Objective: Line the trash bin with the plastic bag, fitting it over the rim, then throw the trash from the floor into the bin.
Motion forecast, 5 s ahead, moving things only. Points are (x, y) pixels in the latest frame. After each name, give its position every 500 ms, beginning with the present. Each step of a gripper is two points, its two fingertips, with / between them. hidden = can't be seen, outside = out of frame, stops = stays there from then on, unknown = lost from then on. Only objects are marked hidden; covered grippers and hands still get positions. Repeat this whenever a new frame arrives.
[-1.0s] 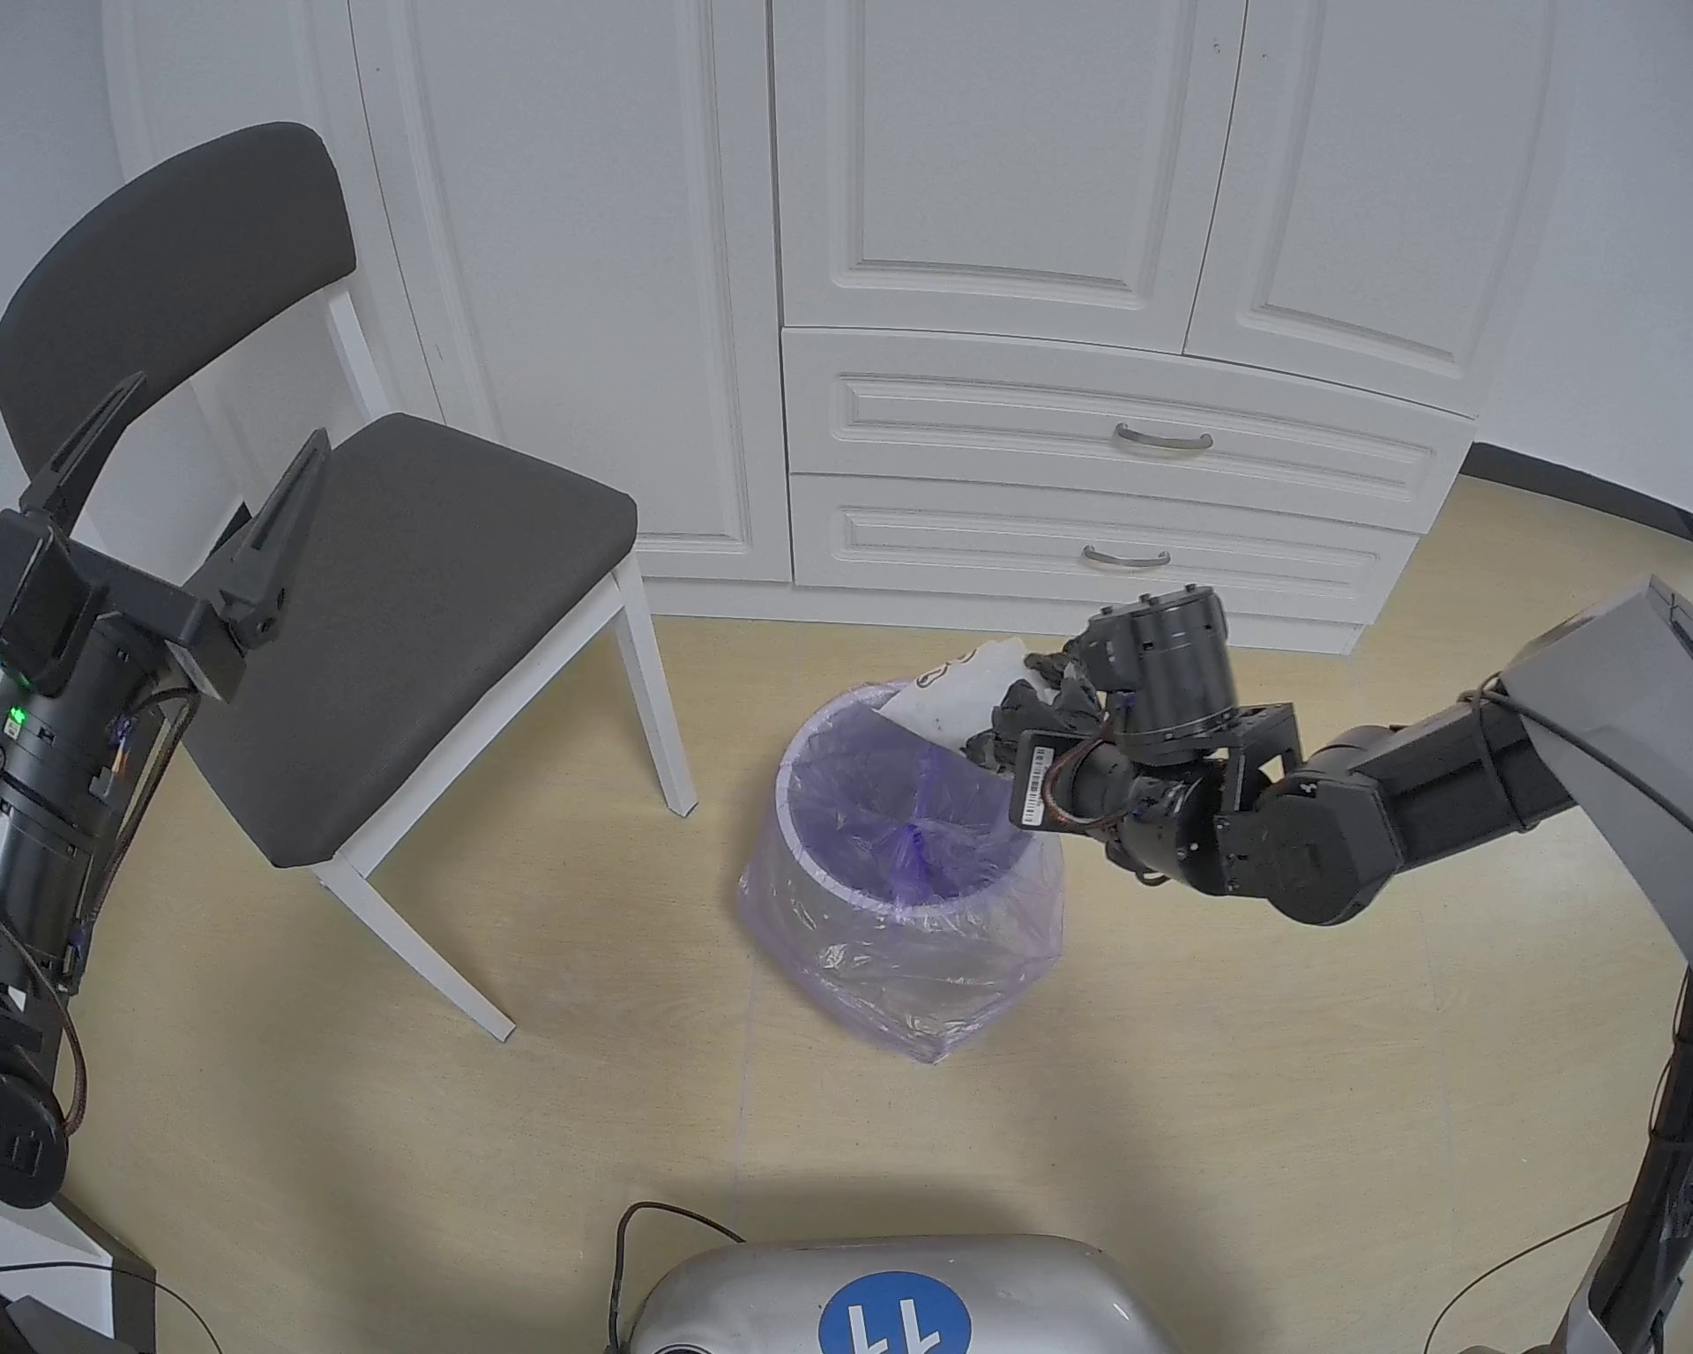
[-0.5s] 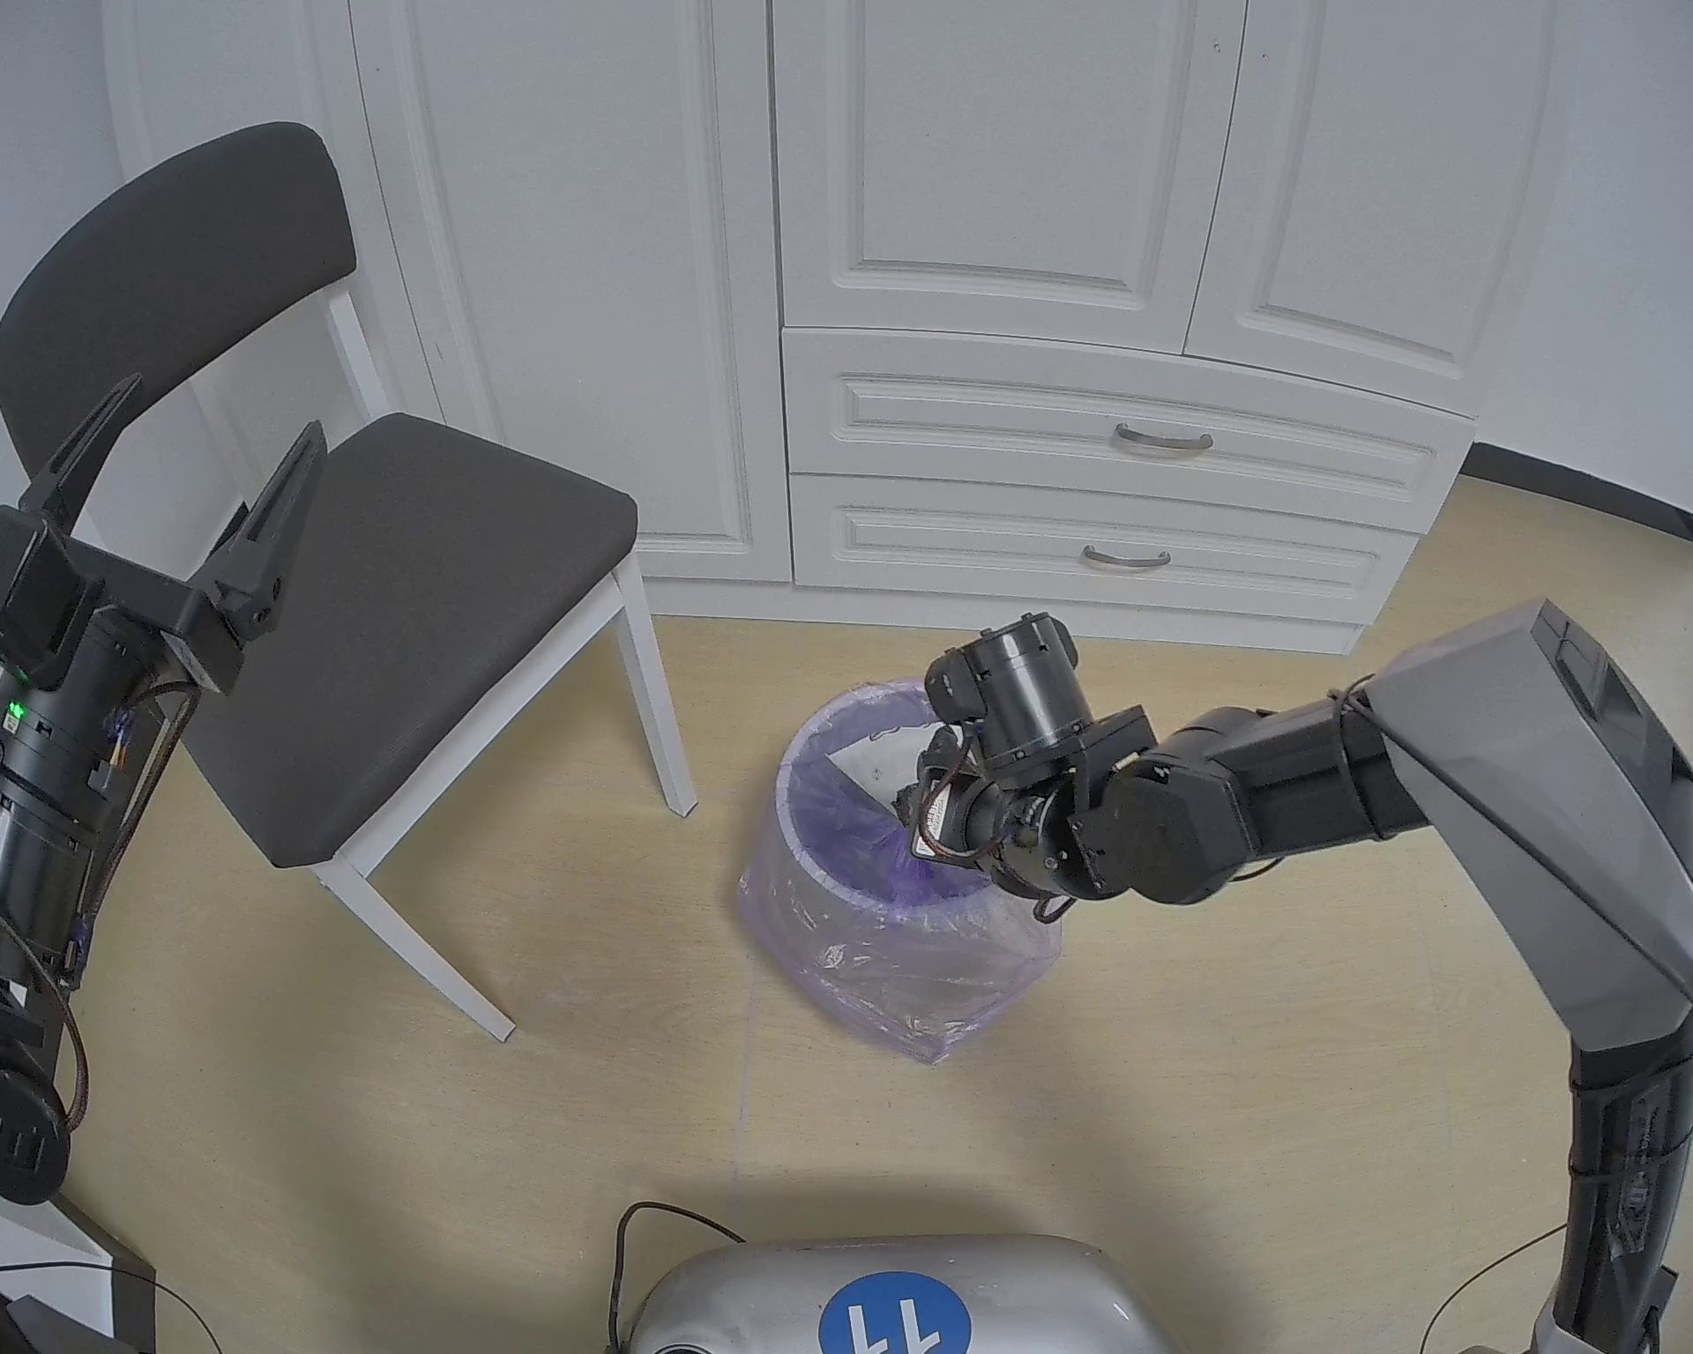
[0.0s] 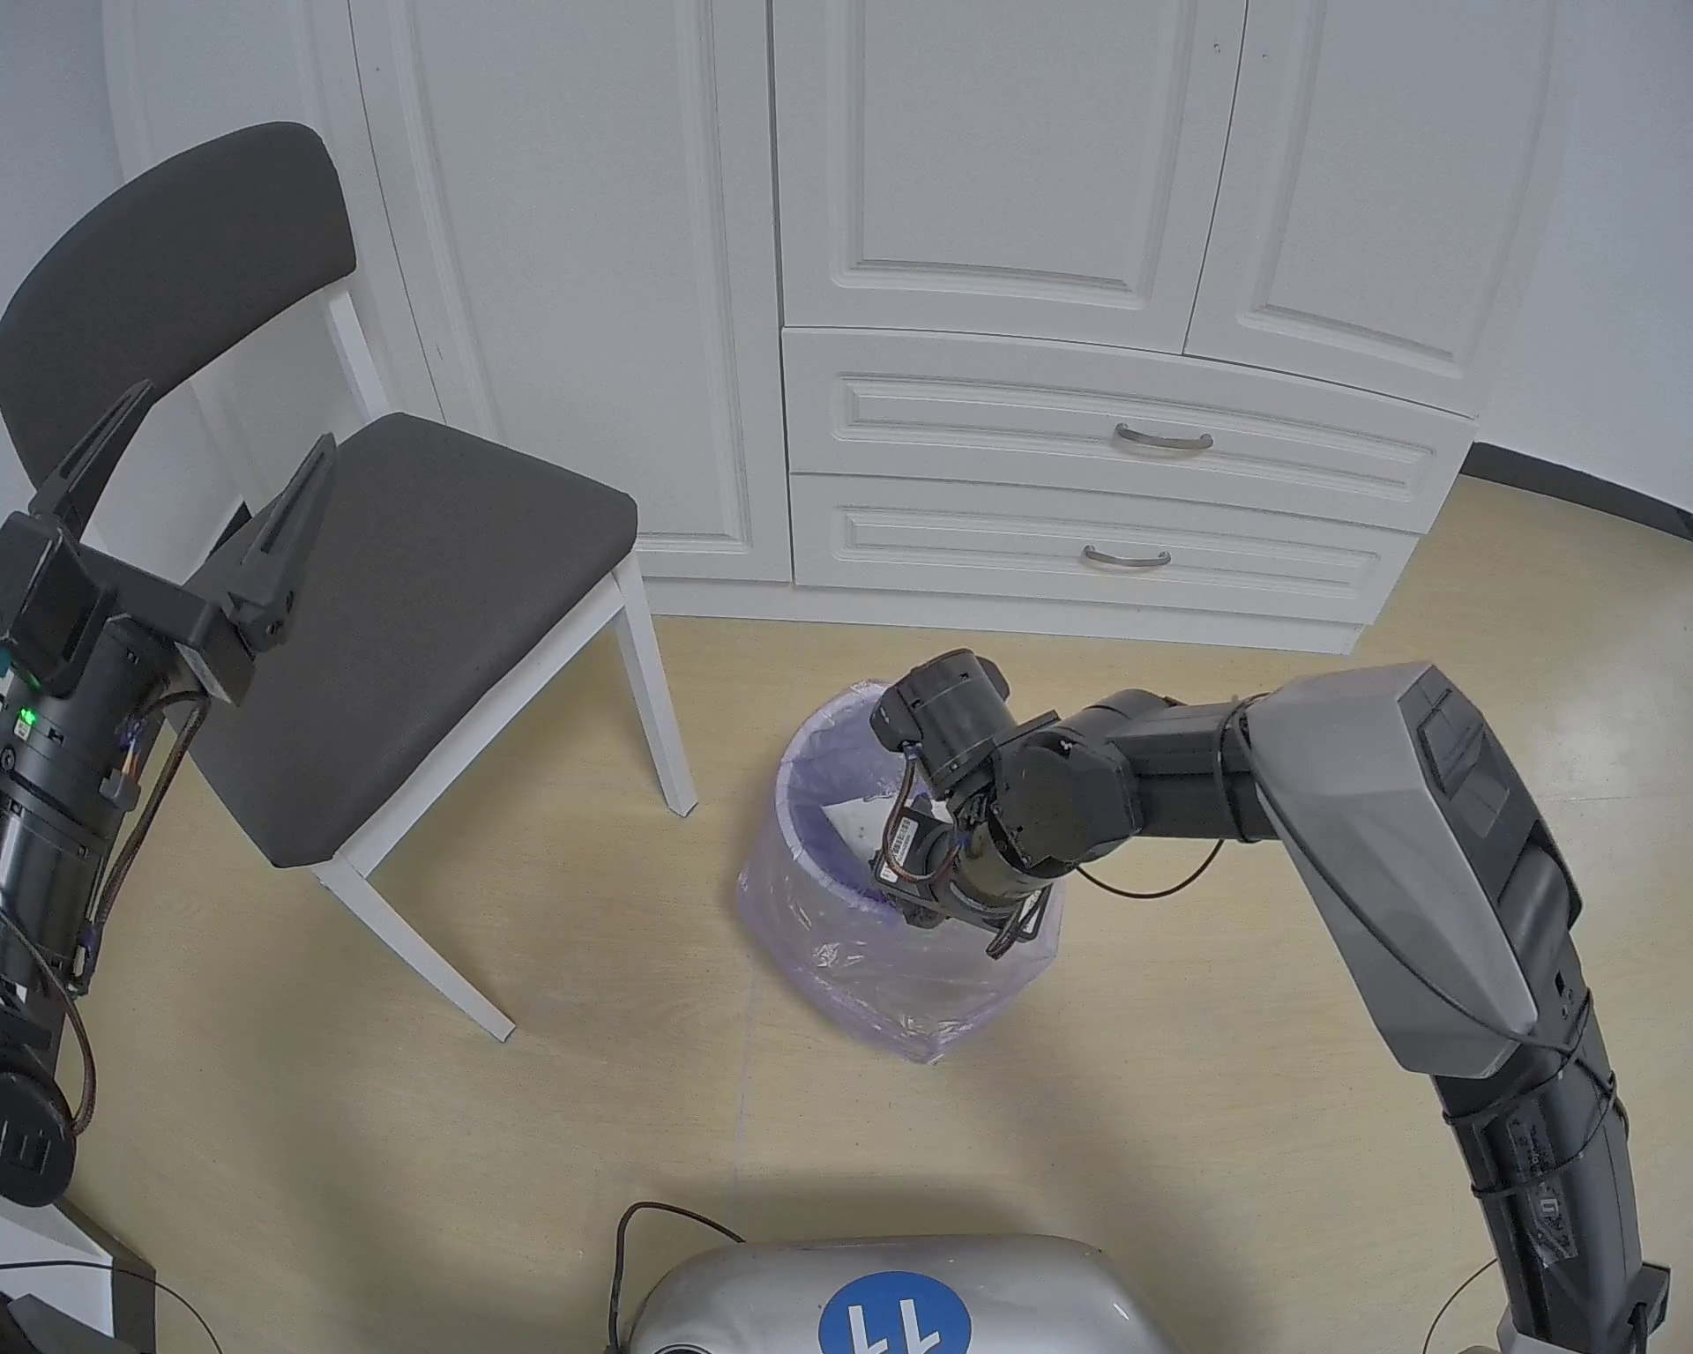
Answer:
round trash bin: (905, 830) (902, 828) (902, 828) (895, 838) (878, 842) (877, 850) (886, 886) (865, 841) stops
white paper wrapper: (884, 833) (882, 829) (905, 815) (874, 841) (881, 832) (893, 830) (870, 910) (854, 846) (881, 814) hidden hidden
crumpled black plastic: (931, 870) (929, 864) (934, 854) (923, 873) (925, 863) (927, 869) (923, 939) (905, 878) (912, 861) stops
robot's left gripper: (146, 395)/(320, 445) (160, 417)/(337, 486) (182, 419)/(362, 492) (189, 426)/(369, 502) (196, 429)/(377, 508) (242, 448)/(429, 541) (243, 451)/(429, 543) (241, 449)/(426, 540) (254, 459)/(439, 553) (267, 469)/(451, 565) (269, 471)/(453, 567)
robot's right gripper: (927, 897)/(935, 900) (918, 888)/(925, 891) (915, 868)/(922, 872) (937, 913)/(944, 916) (919, 856)/(926, 860) (906, 891)/(912, 895) (932, 975)/(940, 977) (892, 910)/(899, 913) (879, 866)/(885, 870) (858, 855)/(868, 861) (821, 823)/(915, 879)

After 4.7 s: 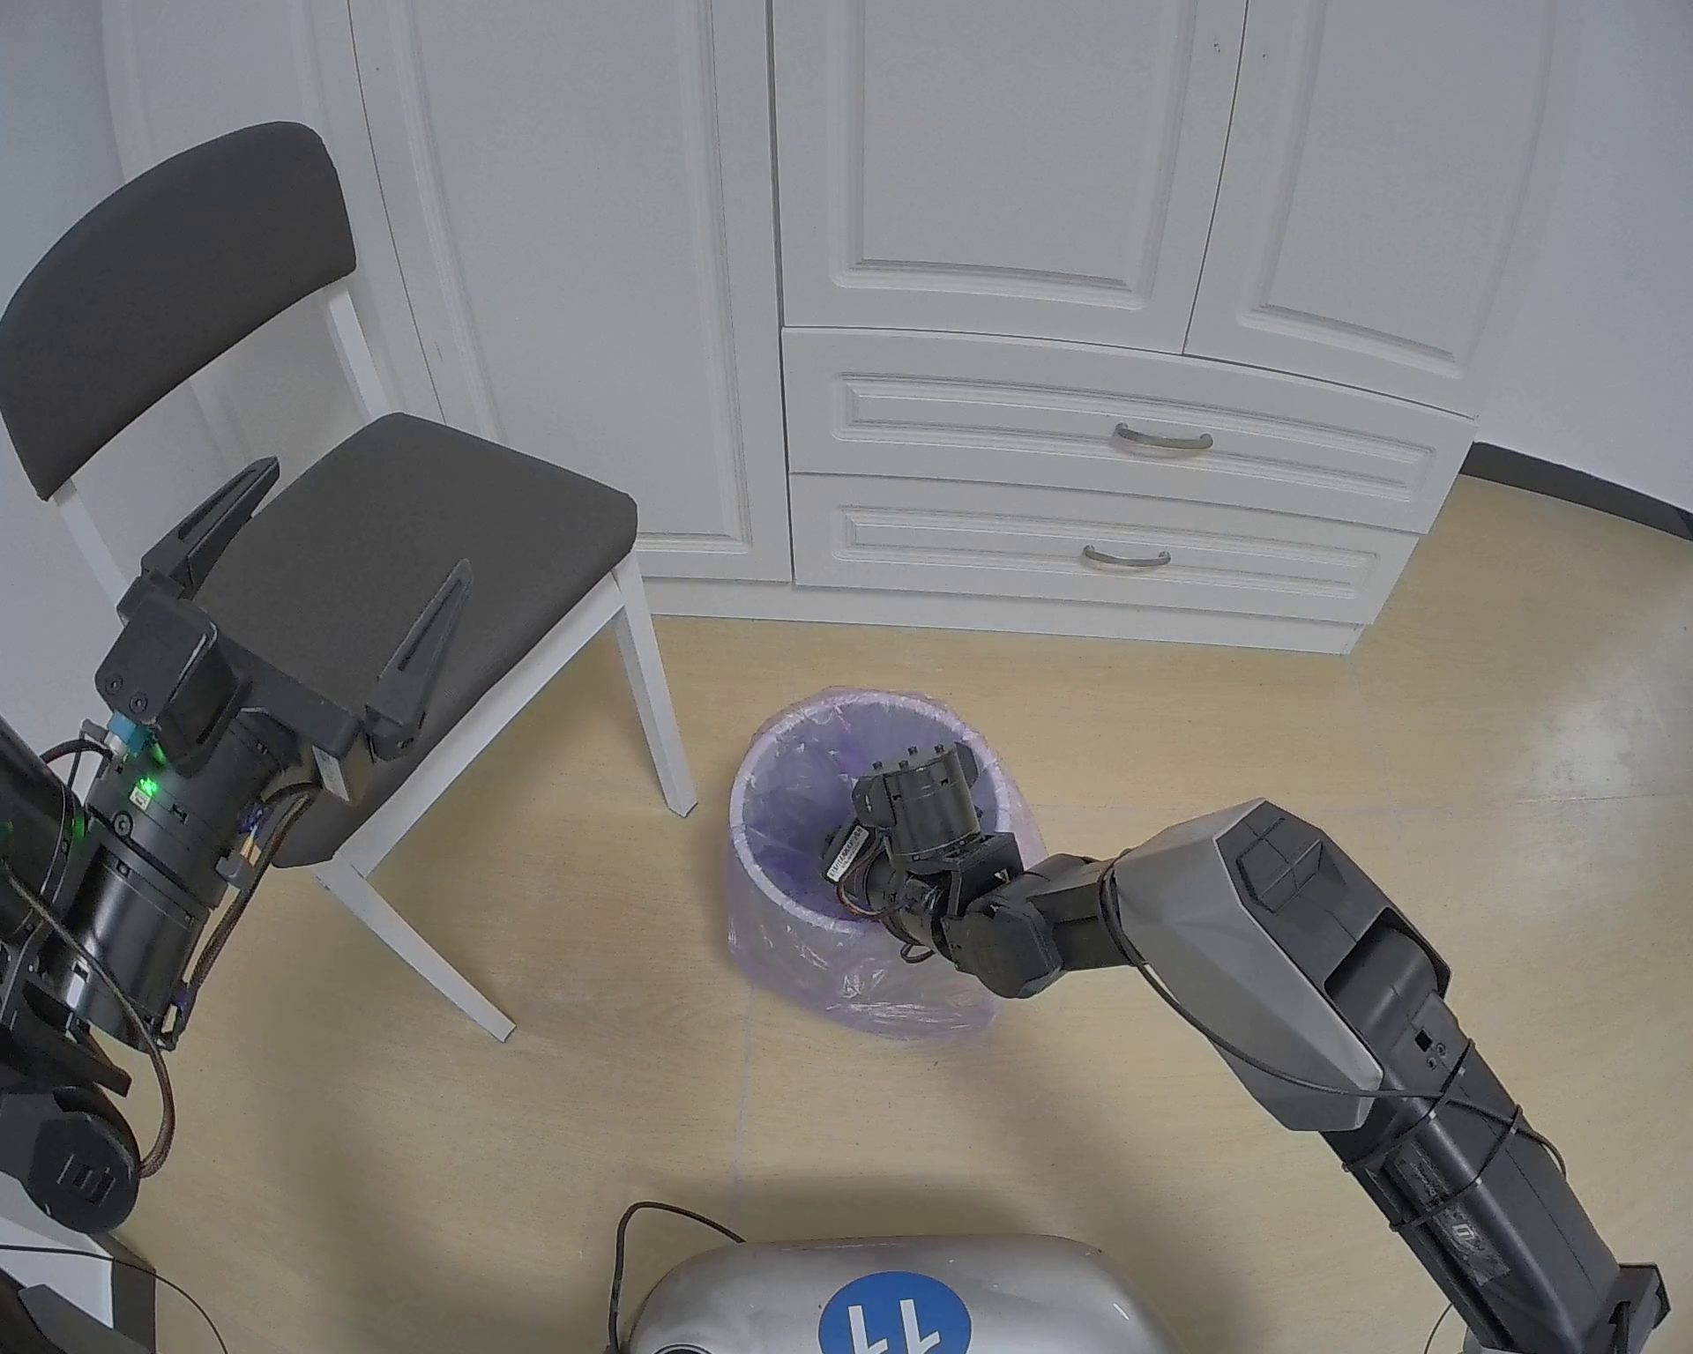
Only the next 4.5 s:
robot's left gripper: (269, 471)/(453, 567) (260, 473)/(444, 563) (252, 486)/(436, 565) (262, 498)/(445, 578) (234, 469)/(396, 506) (189, 513)/(334, 517) (91, 548)/(219, 525) outside/(30, 714) (27, 1116)/(132, 1142) (45, 1131)/(158, 1169)
robot's right gripper: (827, 837)/(896, 878) (823, 798)/(917, 857) (829, 694)/(928, 763) (892, 590)/(1004, 658) (1029, 613)/(1168, 631) (1369, 588)/(1497, 594) outside outside (1665, 1068)/outside (1640, 1090)/outside

